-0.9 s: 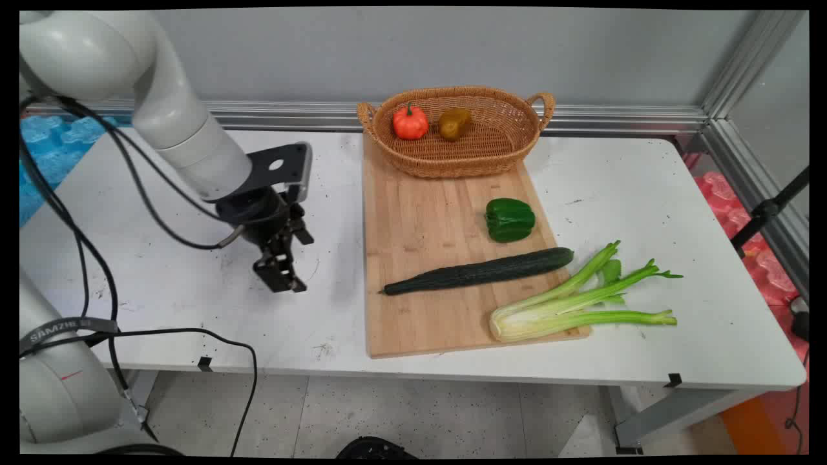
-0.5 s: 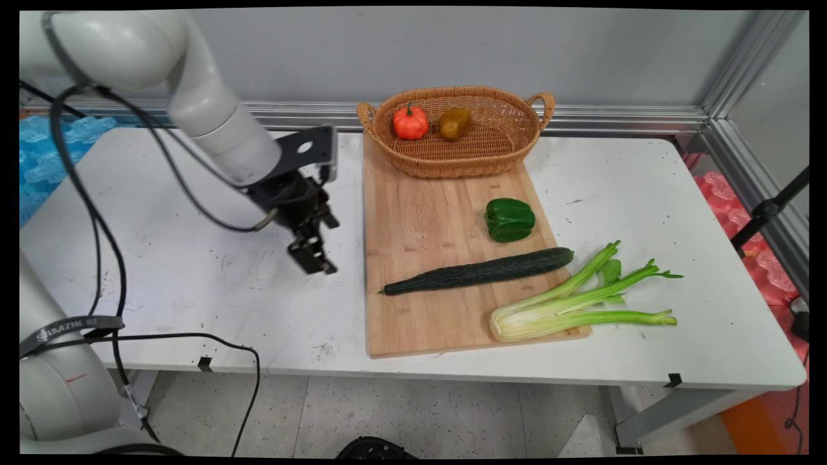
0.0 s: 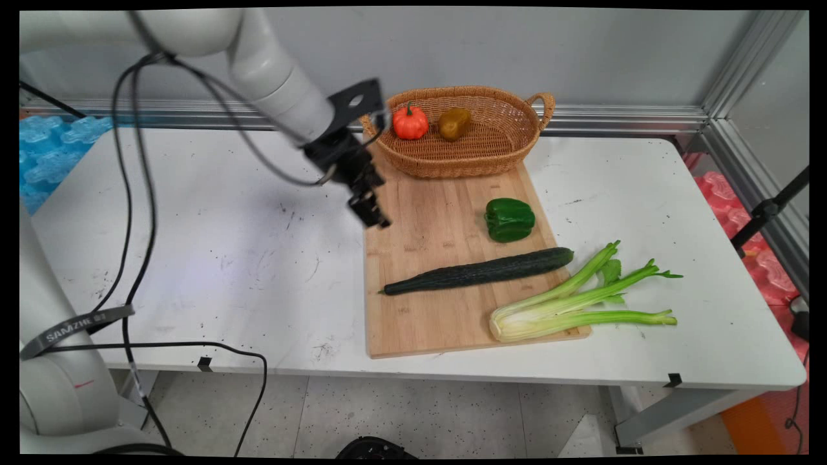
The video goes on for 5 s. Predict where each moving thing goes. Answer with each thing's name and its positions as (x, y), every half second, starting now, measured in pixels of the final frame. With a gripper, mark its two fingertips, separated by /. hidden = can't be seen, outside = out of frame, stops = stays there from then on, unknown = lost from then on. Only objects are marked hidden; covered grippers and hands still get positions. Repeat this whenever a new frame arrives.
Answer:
yellow-brown potato: (455, 124) (455, 124) (455, 124) (455, 124) (455, 124) (455, 124) (455, 124) (456, 126) (467, 117) (481, 112) (493, 120)
black robot gripper: (384, 225)/(381, 185) (432, 169)/(424, 136) (461, 135)/(451, 109) (468, 124)/(457, 103) (470, 116)/(459, 99) (469, 122)/(458, 104) (467, 127)/(456, 109) (469, 129)/(459, 113) (481, 120)/(472, 106) (496, 115)/(487, 101) (509, 125)/(499, 107)

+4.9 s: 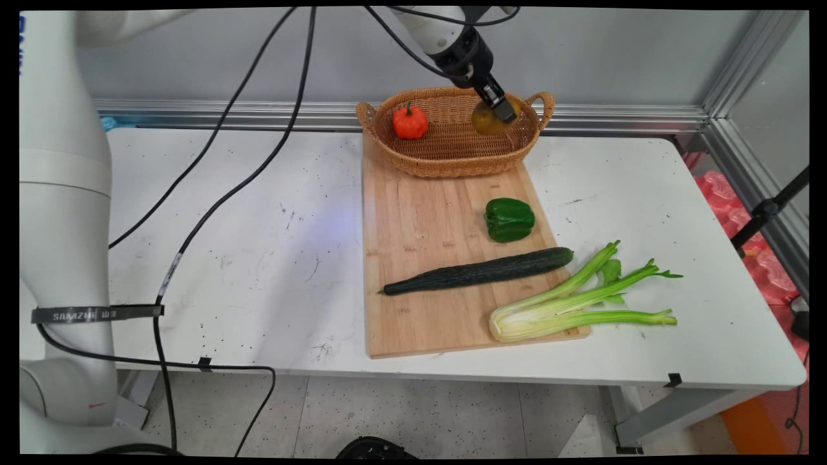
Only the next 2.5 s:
yellow-brown potato: (495, 115) (482, 154) (452, 191) (446, 205) (440, 218) (434, 231)
black robot gripper: (510, 119)/(500, 102) (497, 162)/(488, 141) (464, 200)/(459, 177) (457, 215)/(453, 191) (451, 229)/(448, 204) (445, 243)/(443, 217)

